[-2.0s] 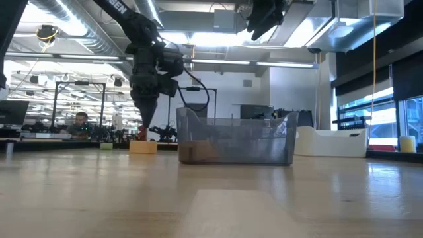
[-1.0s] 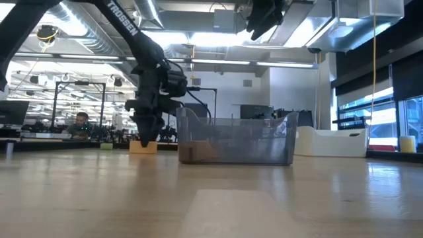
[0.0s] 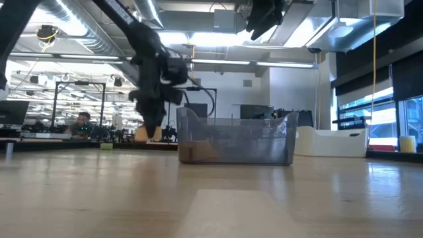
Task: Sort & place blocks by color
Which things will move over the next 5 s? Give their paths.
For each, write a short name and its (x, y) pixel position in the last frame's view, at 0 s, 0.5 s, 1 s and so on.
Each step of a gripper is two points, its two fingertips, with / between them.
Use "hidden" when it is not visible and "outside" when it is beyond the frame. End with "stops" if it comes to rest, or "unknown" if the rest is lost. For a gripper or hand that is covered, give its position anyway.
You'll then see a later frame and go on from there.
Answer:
long orange block: (148, 134) (188, 91) (213, 95) (229, 121) (245, 140) (255, 151) stops
robot's left gripper: (154, 138)/(152, 137) (189, 88)/(188, 84) (226, 93)/(226, 88) (227, 123)/(228, 116) (221, 101)/(224, 96) (184, 98)/(190, 94) (182, 98)/(187, 94) stops
robot's right gripper: (248, 32)/(253, 39) (248, 32)/(252, 39) (246, 19)/(245, 30) (246, 17)/(245, 29) (246, 12)/(245, 27) (242, 44)/(253, 52) (252, 110)/(264, 111) (251, 137)/(262, 138) (254, 149)/(264, 149) (260, 145)/(265, 145) (285, 89)/(287, 91)

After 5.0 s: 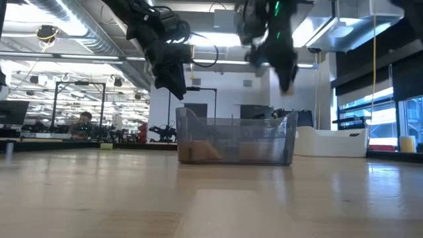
robot's left gripper: (183, 98)/(186, 92) (193, 82)/(188, 73) (194, 78)/(188, 68) (194, 77)/(188, 66) (188, 80)/(181, 69) (184, 89)/(182, 83) (186, 100)/(183, 102) (190, 132)/(187, 134) (189, 137)/(186, 138) (187, 137)/(183, 138) (184, 149)/(181, 151)
robot's right gripper: (285, 89)/(287, 91) (362, 24)/(364, 33) outside outside outside outside outside outside/(388, 14) (352, 3)/(369, 20) (344, 9)/(361, 24) (343, 10)/(361, 25)

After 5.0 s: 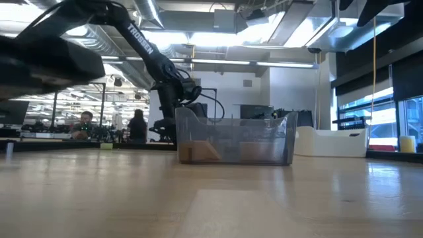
small orange block: hidden (182, 124) (201, 77) (214, 99) (227, 135) (233, 151) stops
robot's left gripper: (184, 149)/(181, 151) (179, 125)/(177, 124) (201, 83)/(197, 77) (217, 105)/(214, 99) (220, 113)/(216, 108) (192, 94)/(196, 90) (168, 89)/(174, 86) (159, 91)/(165, 89) stops
robot's right gripper: (343, 10)/(361, 25) (337, 12)/(354, 26) (327, 19)/(342, 31) (326, 19)/(339, 31) (321, 19)/(335, 31) (252, 18)/(261, 31) (229, 75)/(238, 83) (214, 111)/(225, 116) (219, 131)/(231, 134) (212, 133)/(223, 137) (209, 138)/(221, 142)

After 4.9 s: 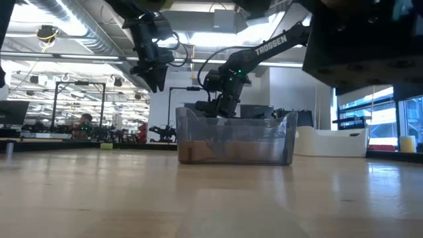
robot's right gripper: (209, 138)/(221, 141) (211, 134)/(223, 137) (209, 140)/(221, 144) (211, 140)/(218, 143) (222, 141)/(228, 142) (256, 130)/(260, 128) (257, 102)/(261, 101) (315, 94)/(320, 92) (334, 128)/(340, 126) (322, 131)/(330, 129) (318, 131)/(324, 130)

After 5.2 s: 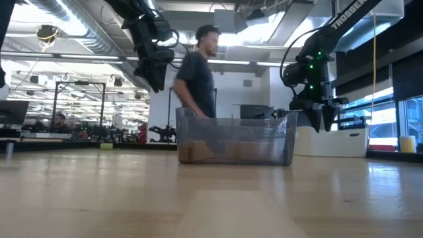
light green block: (106, 146) (106, 146) (106, 146) (106, 146) (106, 146) (106, 146) (106, 146) (107, 146) (110, 146) (112, 146) (122, 142)
robot's left gripper: (158, 91)/(163, 89) (133, 104)/(139, 103) (116, 130)/(123, 131) (106, 134)/(117, 135) (103, 134)/(115, 135) (107, 140)/(119, 141) (103, 140)/(115, 141) (100, 144)/(112, 146) (107, 145)/(118, 146) (111, 149)/(120, 150) (118, 148)/(125, 148)
robot's right gripper: (316, 131)/(326, 130) (309, 118)/(321, 117) (293, 79)/(304, 81) (290, 75)/(302, 77) (290, 75)/(301, 77) (291, 75)/(301, 77) (291, 75)/(301, 77) (291, 75)/(301, 77) (289, 75)/(299, 77) stops

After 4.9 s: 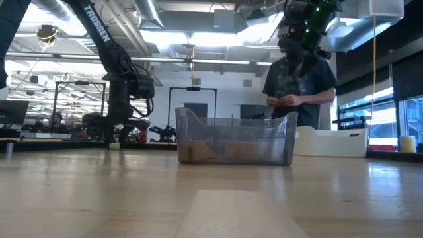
light green block: (114, 146) (153, 126) (188, 86) (202, 65) (205, 57) (206, 56) (207, 55) (208, 54) (209, 55) (223, 57) (283, 79)
robot's left gripper: (114, 149)/(121, 149) (155, 131)/(159, 127) (194, 90)/(194, 82) (206, 69)/(205, 61) (210, 58)/(209, 50) (211, 58)/(209, 49) (211, 59)/(210, 51) (213, 52)/(211, 44) (213, 53)/(211, 44) (208, 67)/(207, 57) (201, 76)/(201, 68)
robot's right gripper: (289, 75)/(299, 77) (275, 64)/(276, 68) (240, 59)/(234, 60) (211, 54)/(205, 53) (210, 52)/(204, 51) (209, 51)/(205, 50) (209, 52)/(207, 52) (211, 53)/(206, 52) (209, 52)/(206, 51) (219, 58)/(218, 58) (285, 82)/(287, 81)

